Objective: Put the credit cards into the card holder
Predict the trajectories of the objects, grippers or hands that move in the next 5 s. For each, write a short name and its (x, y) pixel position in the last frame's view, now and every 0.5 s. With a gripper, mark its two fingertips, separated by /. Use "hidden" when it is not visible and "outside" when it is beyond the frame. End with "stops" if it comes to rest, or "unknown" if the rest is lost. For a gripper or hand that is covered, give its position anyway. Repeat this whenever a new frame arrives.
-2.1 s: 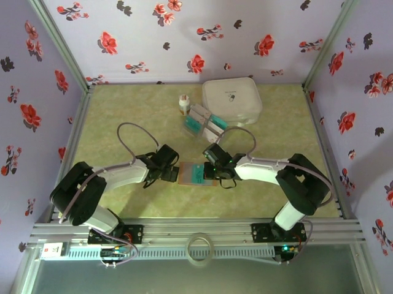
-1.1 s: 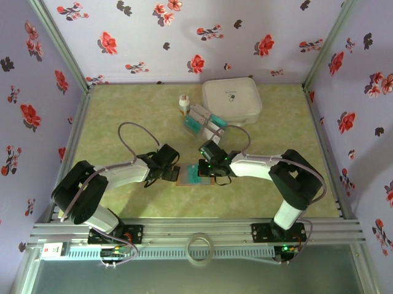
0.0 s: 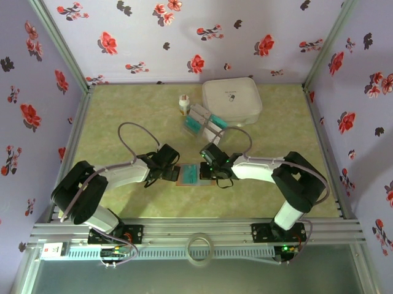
robot's left gripper: (153, 167)/(174, 171) (152, 166)/(173, 171) (152, 167)/(173, 172) (152, 168)/(173, 172) (152, 168)/(173, 172) (153, 168)/(173, 172) (153, 167)/(174, 172) (153, 167)/(173, 172) (145, 162)/(167, 164) (147, 165)/(168, 167) (148, 167)/(169, 169)
robot's right gripper: (204, 173)/(204, 173) (208, 170)/(208, 170) (199, 171)/(199, 171) (197, 170)/(197, 170) (200, 173)/(200, 173) (198, 174)/(198, 174) (193, 174)/(193, 174) (192, 174)/(192, 174) (193, 169)/(193, 169) stops

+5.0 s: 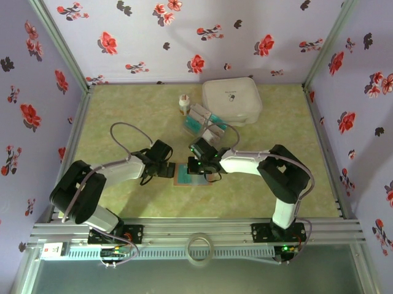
robot's left gripper: (148, 167)/(169, 169) (150, 166)/(170, 169) (148, 166)/(169, 168) (157, 163)/(178, 165) (164, 166)/(185, 168) (167, 166)/(188, 168) (168, 168)/(188, 171) (169, 171)/(190, 174) stops
robot's right gripper: (191, 168)/(191, 168) (189, 168)/(189, 168) (197, 156)/(199, 156) (206, 165)/(207, 165) (204, 166)/(205, 166) (204, 168)/(204, 168) (200, 169)/(200, 169) (199, 169)/(199, 169) (199, 169)/(199, 169) (196, 167)/(201, 168) (197, 165)/(204, 166)

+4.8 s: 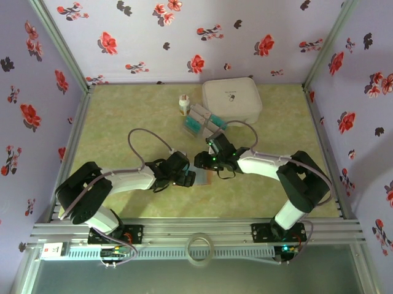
robot's left gripper: (171, 171)/(191, 176) (171, 171)/(191, 176) (170, 171)/(190, 176) (152, 163)/(174, 165) (146, 162)/(168, 163) (153, 163)/(174, 165) (171, 163)/(192, 168) (173, 167)/(193, 173) stops
robot's right gripper: (196, 163)/(203, 164) (196, 166)/(203, 167) (194, 168)/(200, 169) (177, 157)/(187, 159) (173, 168)/(182, 169) (197, 161)/(206, 163) (200, 164)/(208, 165) (200, 162)/(207, 164) (198, 162)/(205, 164) (198, 164)/(205, 167) (194, 165)/(201, 167)

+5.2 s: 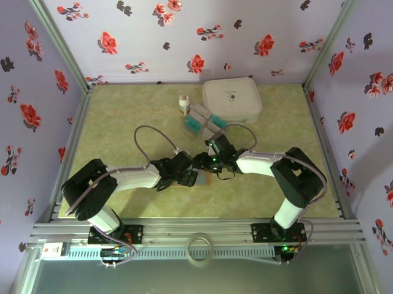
robot's left gripper: (172, 169)/(192, 175) (172, 169)/(192, 175) (172, 169)/(192, 175) (172, 169)/(192, 175) (160, 160)/(182, 165) (148, 160)/(170, 162) (149, 160)/(171, 162) (155, 166)/(176, 169) (155, 168)/(176, 173) (156, 167)/(177, 171) (155, 155)/(176, 158)
robot's right gripper: (194, 165)/(201, 167) (198, 162)/(205, 164) (197, 163)/(204, 165) (193, 165)/(200, 167) (184, 159)/(192, 161) (173, 165)/(181, 166) (176, 163)/(184, 165) (193, 169)/(200, 170) (196, 171)/(203, 172) (198, 170)/(205, 171) (198, 147)/(205, 148)

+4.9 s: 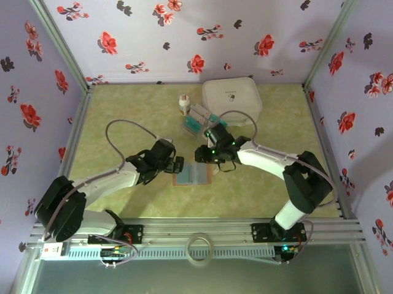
white patterned credit card: (196, 118) (196, 118) hidden hidden hidden hidden hidden hidden hidden (204, 132) (206, 154)
robot's left gripper: (157, 157)/(178, 160) (146, 153)/(167, 150) (144, 157)/(164, 153) (143, 159)/(163, 154) (144, 158)/(164, 153) (144, 159)/(164, 154) (144, 159)/(164, 154) (144, 159)/(164, 154) (144, 160)/(164, 154) (145, 160)/(164, 155) (148, 163)/(168, 160)
robot's right gripper: (198, 158)/(205, 158) (196, 128)/(204, 127) (188, 128)/(196, 125) (182, 128)/(189, 125) (186, 131)/(190, 129) (185, 129)/(189, 127) (186, 132)/(189, 131) (188, 129)/(188, 129) (185, 122)/(185, 122) (200, 124)/(200, 124) (209, 159)/(209, 159)

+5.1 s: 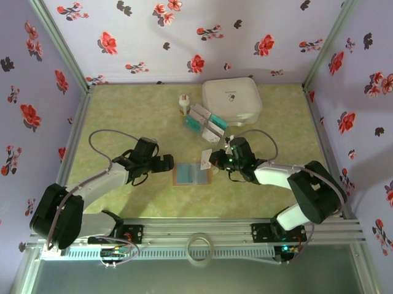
white patterned credit card: (206, 159) (207, 160) (198, 165) (196, 166) (195, 167) (195, 168) (194, 170) stops
robot's left gripper: (150, 164)/(170, 161) (156, 166)/(177, 169) (158, 167)/(179, 171) (157, 169)/(177, 173) stops
robot's right gripper: (210, 158)/(210, 158) (210, 159)/(210, 159) (201, 165)/(201, 165) (199, 165)/(199, 165) (199, 167)/(199, 167) (198, 167)/(198, 167) (197, 169)/(197, 169) (198, 171)/(198, 171) stops

